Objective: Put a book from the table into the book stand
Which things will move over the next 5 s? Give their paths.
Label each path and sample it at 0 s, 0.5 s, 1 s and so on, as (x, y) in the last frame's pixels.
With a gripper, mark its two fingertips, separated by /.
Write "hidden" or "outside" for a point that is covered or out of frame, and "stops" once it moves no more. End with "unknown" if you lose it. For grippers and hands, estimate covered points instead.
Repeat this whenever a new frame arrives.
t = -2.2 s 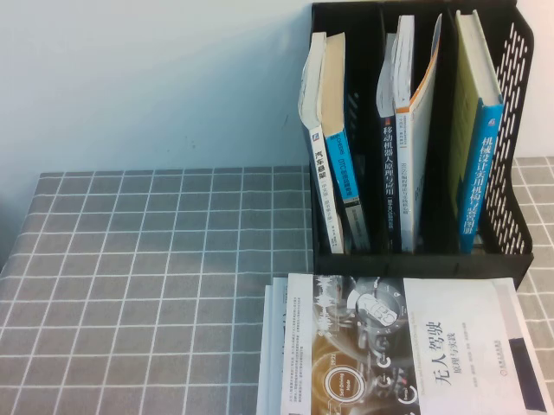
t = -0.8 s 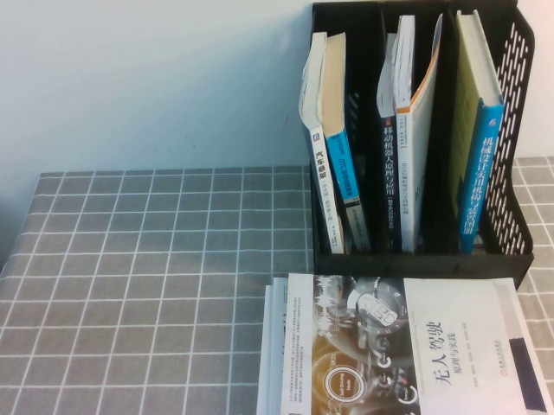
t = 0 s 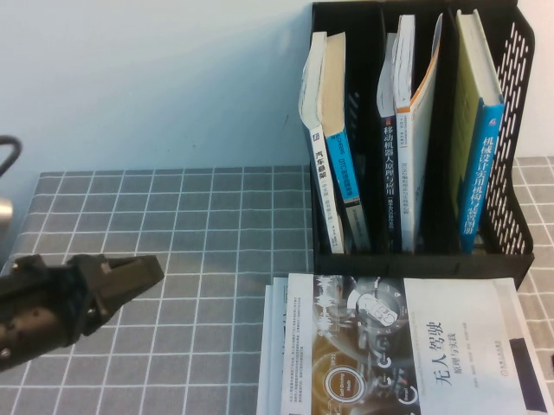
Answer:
white and brown paperback book: (402, 353) (402, 353) (367, 351) (337, 350) (332, 350) (338, 331) (393, 234) (448, 138) (490, 64) (480, 81) (473, 102)
green hardcover book with blue spine: (474, 130) (474, 130) (474, 130) (474, 130) (474, 130) (474, 130) (474, 130) (474, 130) (473, 130) (467, 130) (462, 130)
robot's left gripper: (165, 285)/(165, 285) (194, 309)/(194, 309) (211, 350)/(230, 323) (224, 390)/(242, 357) (245, 380)/(255, 353) (250, 369)/(252, 364) (236, 300)/(239, 297) (369, 107)/(377, 105) outside outside (473, 24)/(487, 25)
robot's right gripper: outside (535, 364)/(535, 364) (475, 353)/(475, 353) (456, 346)/(456, 346) (451, 340)/(451, 340) (447, 338)/(447, 338) (517, 252)/(517, 252) outside outside outside outside

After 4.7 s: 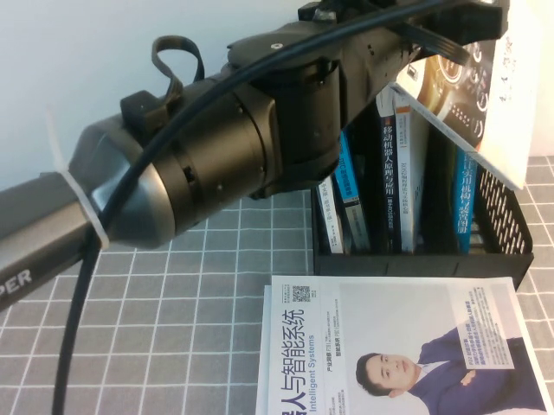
white and brown paperback book: (473, 86) (473, 112) (478, 110) (481, 124) (483, 141) (481, 164) (482, 173) (485, 173) (483, 108) (489, 108) (488, 140)
green hardcover book with blue spine: (466, 130) (460, 130) (455, 131) (453, 131) (453, 131) (465, 131) (463, 131) (466, 131) (463, 131) (466, 131) (469, 131)
robot's left gripper: (433, 10)/(446, 9) (474, 32)/(488, 33) (455, 47)/(467, 45) (467, 76)/(478, 74) (475, 92)/(486, 91) (470, 73)/(505, 73) outside (404, 107)/(404, 107) (510, 266)/(511, 266) (454, 245)/(454, 245) (402, 353)/(402, 353)
robot's right gripper: outside outside outside outside (513, 162)/(513, 162) (506, 139)/(506, 139) (529, 155)/(529, 155) (488, 314)/(488, 314) (458, 214)/(458, 214) (464, 184)/(464, 184) (522, 137)/(522, 137)

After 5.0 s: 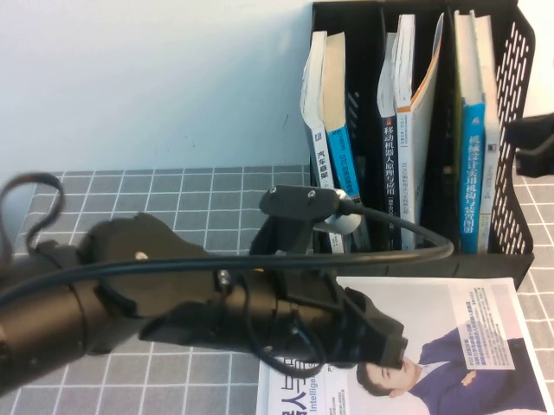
robot's left gripper: (402, 353)/(402, 353) (406, 280)/(406, 280) (265, 310)/(265, 310) (247, 273)/(247, 273) (258, 226)/(258, 226) (110, 192)/(110, 192) outside outside outside stops
robot's right gripper: (522, 137)/(522, 137) (494, 236)/(494, 236) outside outside outside outside outside stops

